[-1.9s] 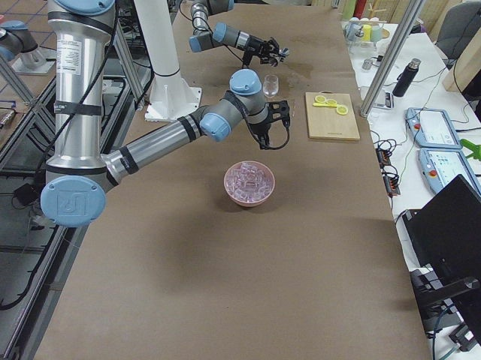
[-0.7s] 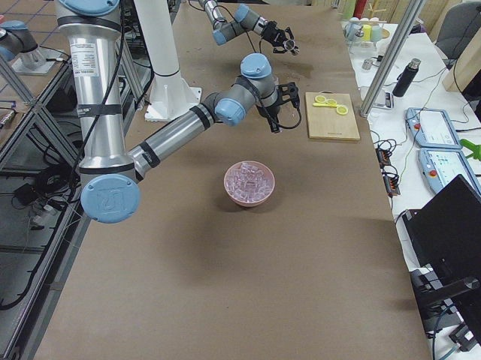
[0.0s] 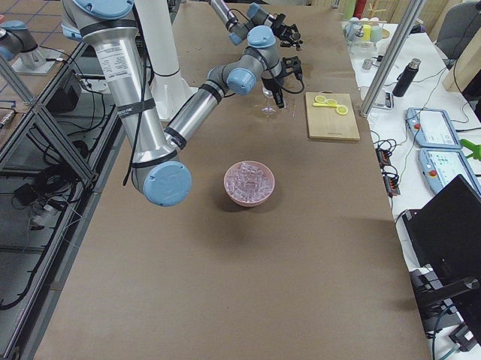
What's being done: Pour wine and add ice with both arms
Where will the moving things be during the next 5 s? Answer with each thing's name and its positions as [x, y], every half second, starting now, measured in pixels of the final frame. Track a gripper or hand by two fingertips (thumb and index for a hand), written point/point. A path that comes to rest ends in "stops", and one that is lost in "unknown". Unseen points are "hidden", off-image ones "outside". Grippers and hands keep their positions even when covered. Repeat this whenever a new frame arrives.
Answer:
steel jigger: [295, 38] [289, 29] [284, 24] [280, 23] [276, 22] [275, 22] [275, 23] [275, 25] hidden hidden hidden
clear ice cube: [282, 106] [278, 91] [275, 82] [271, 79] [268, 76] [269, 76] [270, 84] [270, 93] stops
robot's left gripper: [302, 43]/[299, 47] [297, 34]/[295, 36] [286, 28]/[284, 30] [281, 28]/[279, 30] [280, 29]/[278, 30] [280, 31]/[279, 32] [280, 32]/[279, 33] [280, 33]/[279, 35] [280, 35]/[278, 36] stops
robot's right gripper: [280, 103]/[281, 107] [277, 87]/[278, 91] [275, 73]/[276, 77] [267, 70]/[269, 73] [264, 71]/[266, 74] [267, 74]/[269, 77] [270, 74]/[272, 77] [271, 73]/[273, 77] [271, 70]/[275, 77] [280, 73]/[284, 81] [286, 99]/[291, 110]

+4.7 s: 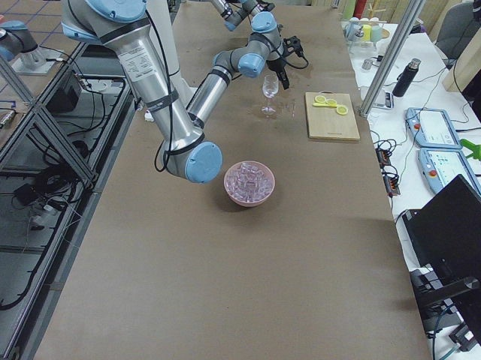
human hand: outside outside outside outside outside outside outside outside [4, 317]/[5, 323] [15, 299]/[17, 306] [36, 268]/[38, 275]
robot's left gripper: [279, 37]/[278, 39] [278, 38]/[277, 40] [278, 39]/[277, 40] [279, 38]/[276, 41] [279, 36]/[274, 41] [272, 35]/[266, 40] [268, 25]/[262, 28] [272, 12]/[269, 14] outside outside outside
robot's right gripper: [282, 79]/[286, 88] [290, 114]/[295, 125] [294, 168]/[299, 183] [291, 204]/[294, 227] [282, 214]/[282, 238] [281, 214]/[281, 239] [282, 213]/[282, 237] [282, 210]/[282, 234] [281, 206]/[281, 230] [279, 207]/[279, 231] [276, 207]/[276, 232]

